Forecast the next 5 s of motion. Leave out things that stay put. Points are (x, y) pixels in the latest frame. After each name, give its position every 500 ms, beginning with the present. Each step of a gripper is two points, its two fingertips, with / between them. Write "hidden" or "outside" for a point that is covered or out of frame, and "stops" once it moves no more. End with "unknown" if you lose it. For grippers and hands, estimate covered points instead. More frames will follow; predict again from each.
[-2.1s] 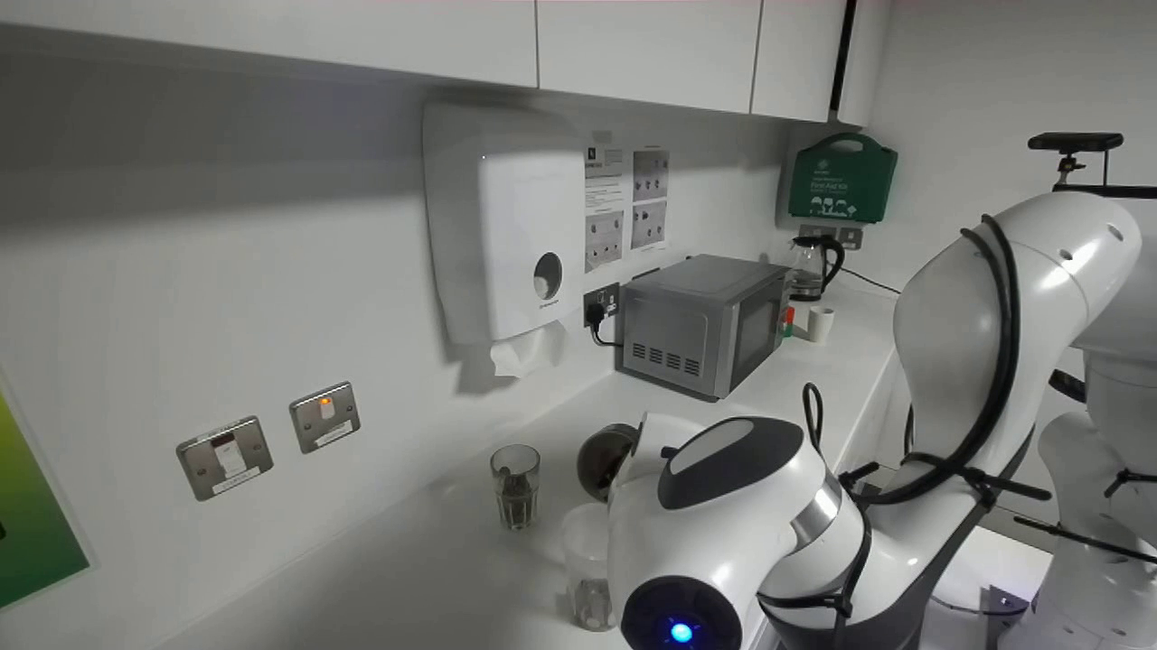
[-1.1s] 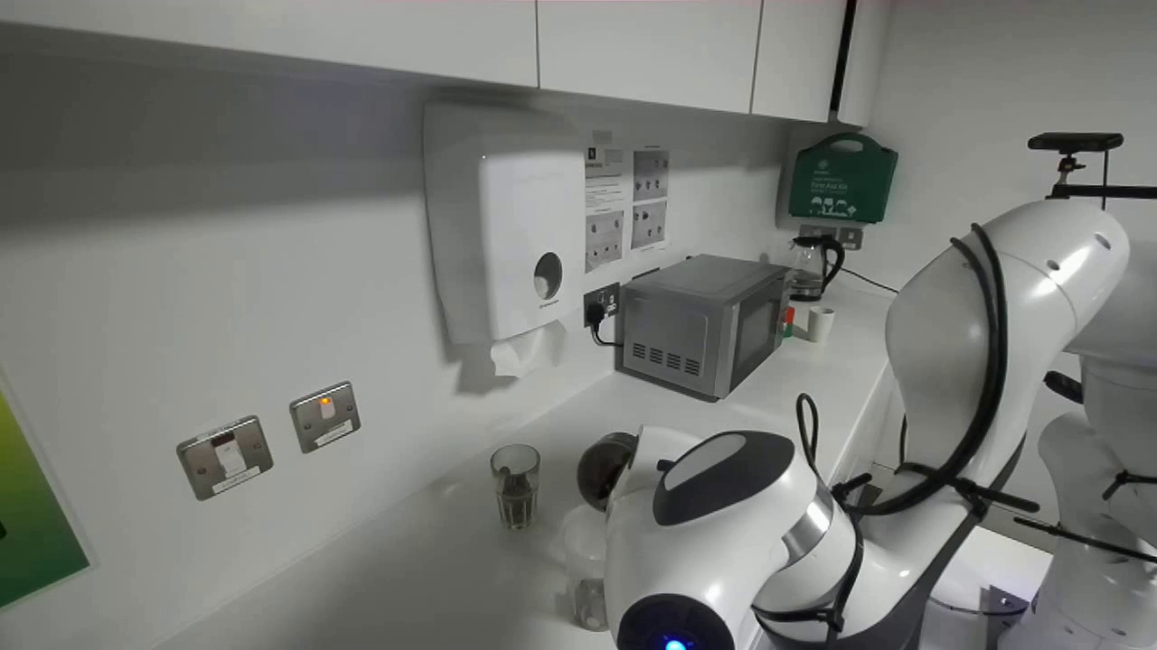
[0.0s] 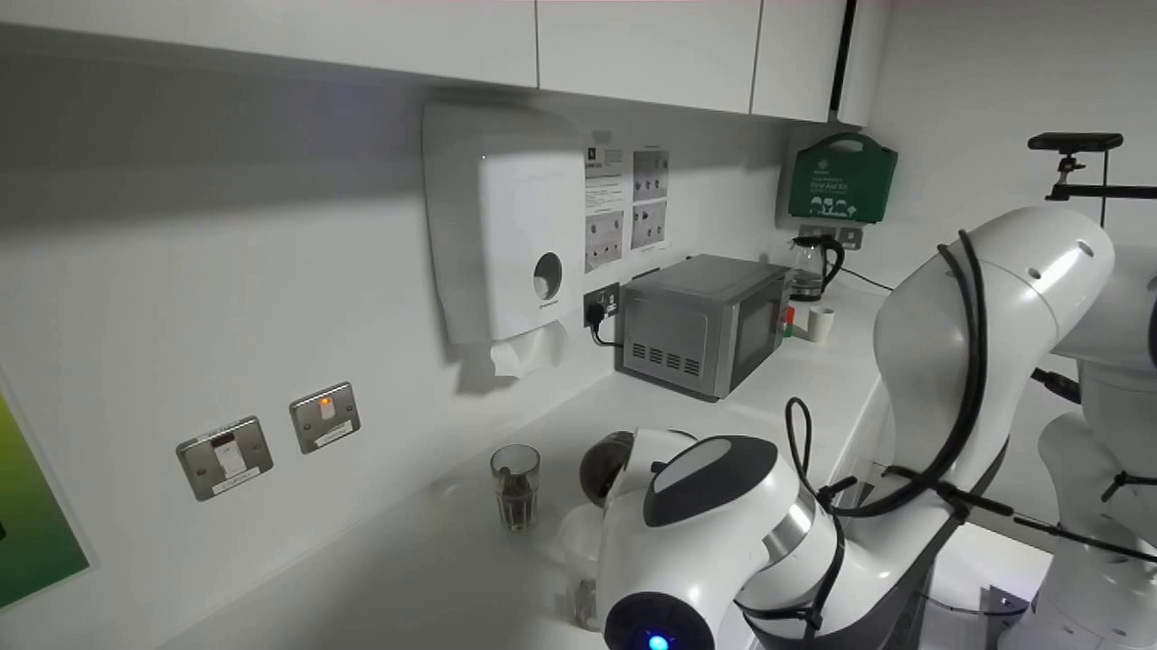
dark patterned mug: (618, 469) (631, 461) (639, 455) stops
gripper: (641, 447)/(637, 450) (651, 442)/(646, 445) (668, 433)/(663, 436) (664, 436)/(659, 438) stops

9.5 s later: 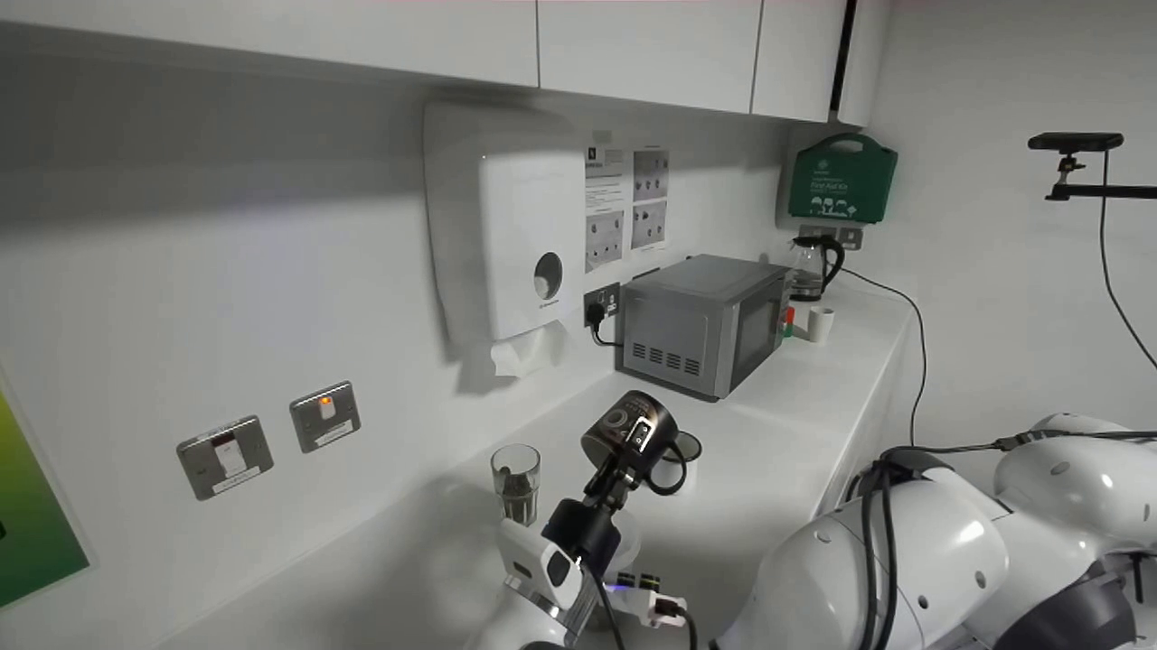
dark patterned mug: (629, 435) (631, 433) (633, 430) (635, 428) (636, 425) (636, 429) (624, 439) (617, 442) (612, 443) (604, 445) (584, 451)
gripper: (645, 420)/(642, 422) (647, 421)/(645, 422) (648, 418)/(645, 419) (648, 416)/(646, 418) (653, 409)/(650, 411) (655, 411)/(652, 414) (643, 414)/(640, 418) (632, 425)/(629, 428) (633, 422)/(629, 425) (627, 420)/(623, 423) (604, 428)/(599, 431)

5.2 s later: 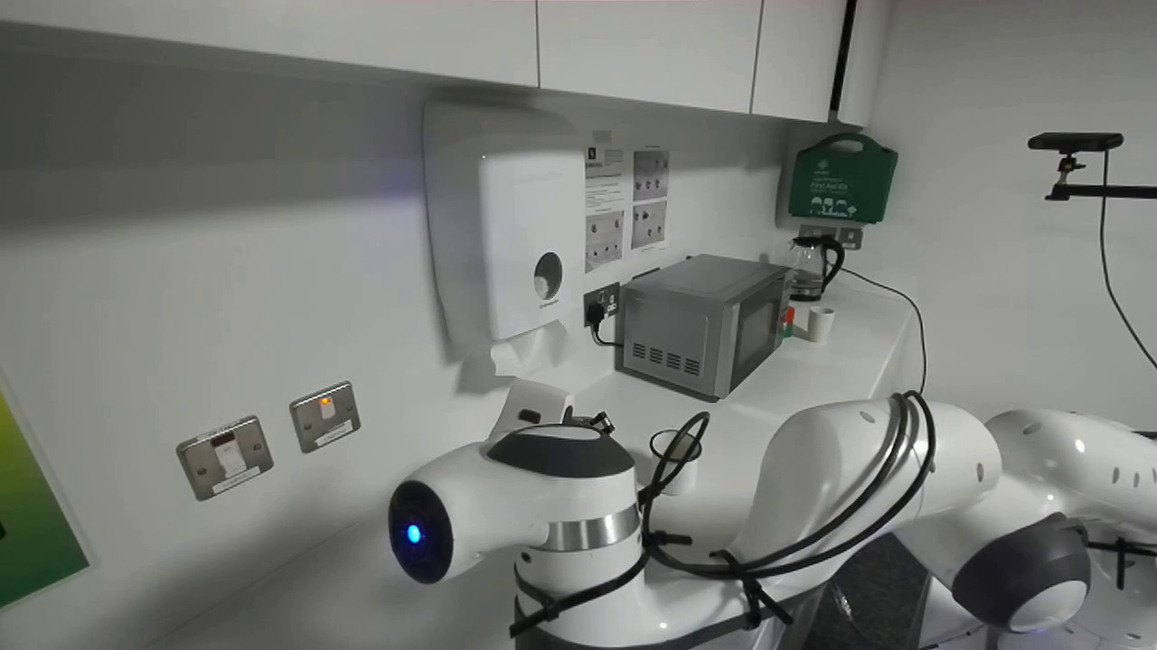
clear drinking glass: hidden hidden hidden hidden hidden (515, 486) (511, 486) (500, 486) (493, 485) stops
gripper: (596, 428)/(592, 431) (595, 428)/(590, 430) (595, 429)/(590, 432) (596, 444)/(592, 446) (599, 437)/(595, 440) (603, 437)/(598, 438) (586, 443)/(581, 444) (579, 445)/(574, 445) (572, 447)/(567, 447) (573, 456)/(568, 456) (574, 459)/(569, 460)

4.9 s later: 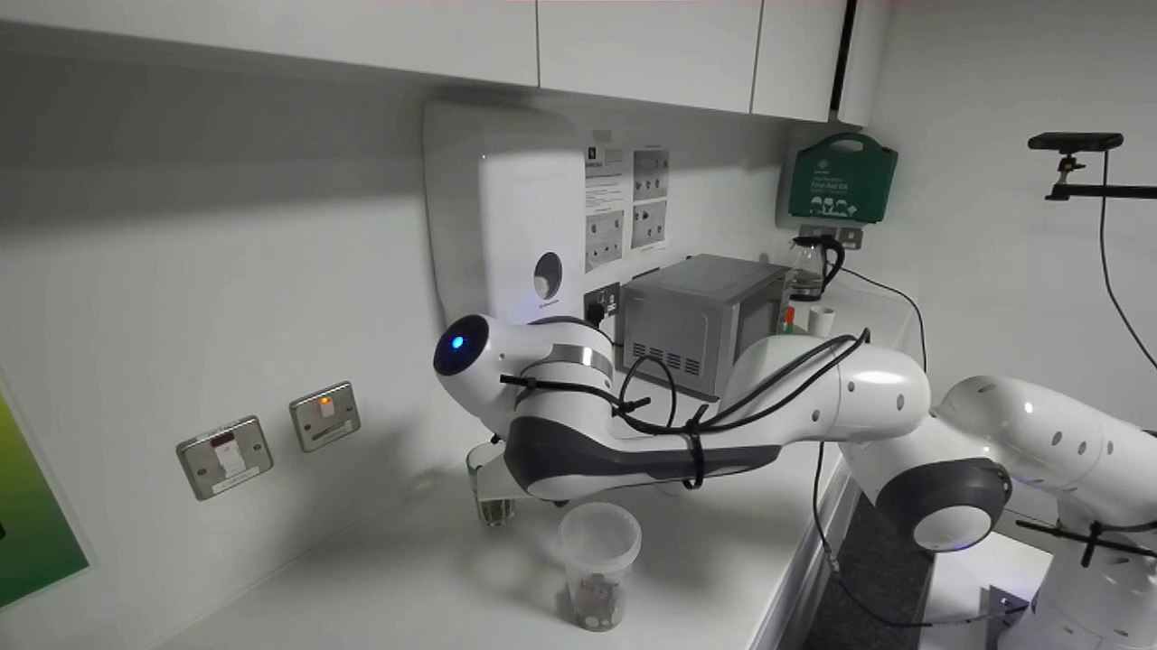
dark patterned mug: hidden hidden (535, 477) (535, 479) (535, 484) (532, 490) (516, 503) (504, 514) (495, 523) stops
gripper: (574, 459)/(569, 459) (572, 461)/(567, 461) (565, 465)/(560, 465) (559, 473)/(554, 473) (559, 475)/(554, 475) (559, 479)/(554, 478) (541, 497)/(536, 497) (531, 507)/(526, 506) (522, 524)/(516, 523) (524, 527)/(508, 525) (529, 519)/(482, 512)

